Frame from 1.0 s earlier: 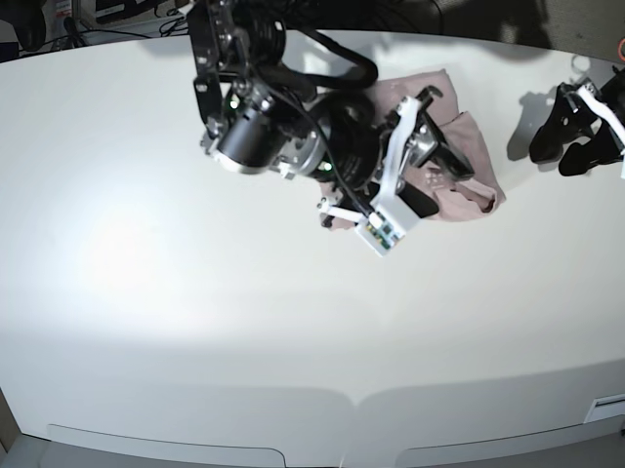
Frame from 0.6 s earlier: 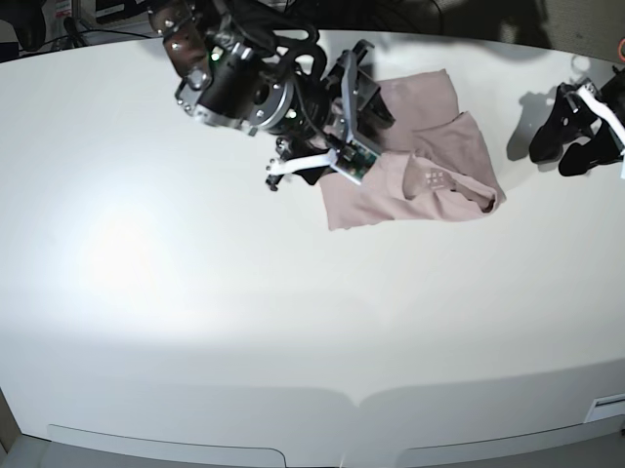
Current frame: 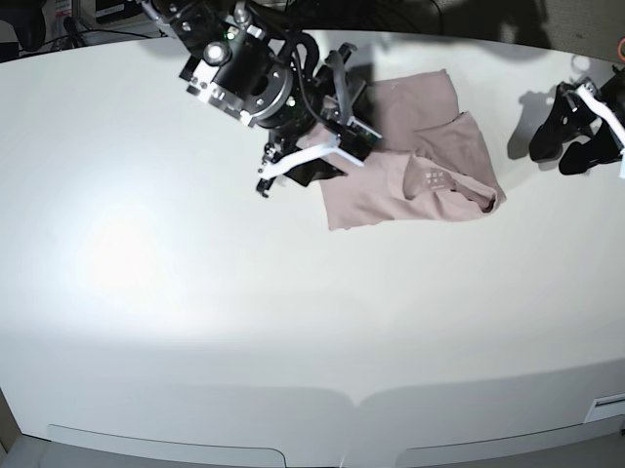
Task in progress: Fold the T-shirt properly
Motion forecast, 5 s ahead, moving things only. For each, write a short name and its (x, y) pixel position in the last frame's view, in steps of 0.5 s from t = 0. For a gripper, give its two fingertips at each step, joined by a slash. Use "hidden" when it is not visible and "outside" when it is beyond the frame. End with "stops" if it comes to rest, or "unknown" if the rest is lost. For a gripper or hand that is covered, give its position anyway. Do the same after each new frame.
pink T-shirt: (401, 153) (401, 153) (401, 152) (403, 150) (404, 148) (405, 146) (404, 147) (400, 152) (411, 182) (408, 172) (416, 164)
robot's left gripper: (554, 165)/(529, 148) (554, 165)/(529, 148) (555, 164)/(529, 147) (555, 164)/(529, 147) (555, 164)/(530, 148) (539, 156)/(536, 154) (429, 102)/(429, 102) (431, 91)/(430, 91) (468, 169)/(468, 169) (467, 228)/(467, 228) (446, 230)/(445, 230)
robot's right gripper: (387, 132)/(368, 171) (376, 146)/(374, 150) (456, 150)/(455, 152) (512, 95)/(511, 97) (550, 47)/(541, 73) (445, 209)/(443, 211) (399, 234)/(399, 235) (361, 213)/(360, 214) (337, 168)/(336, 168) (366, 117)/(366, 118) (402, 92)/(401, 92)

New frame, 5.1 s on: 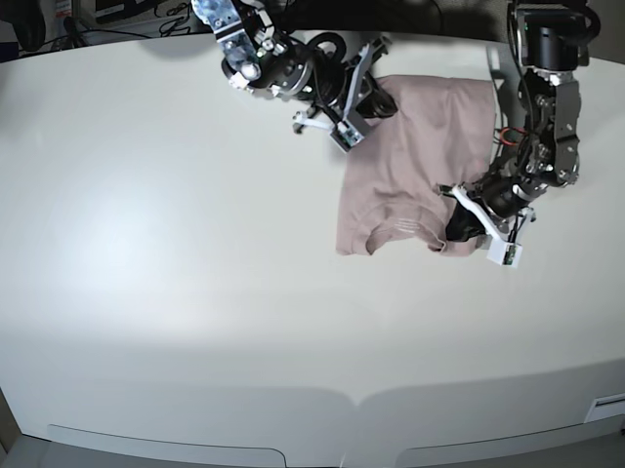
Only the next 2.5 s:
robot's left gripper: (446, 233)/(445, 233) (494, 263)/(493, 263) (538, 179)/(538, 179) (555, 37)/(555, 37) outside outside
robot's right gripper: (401, 91)/(400, 92) (369, 132)/(369, 133) (274, 121)/(274, 121) (229, 13)/(228, 13) outside outside

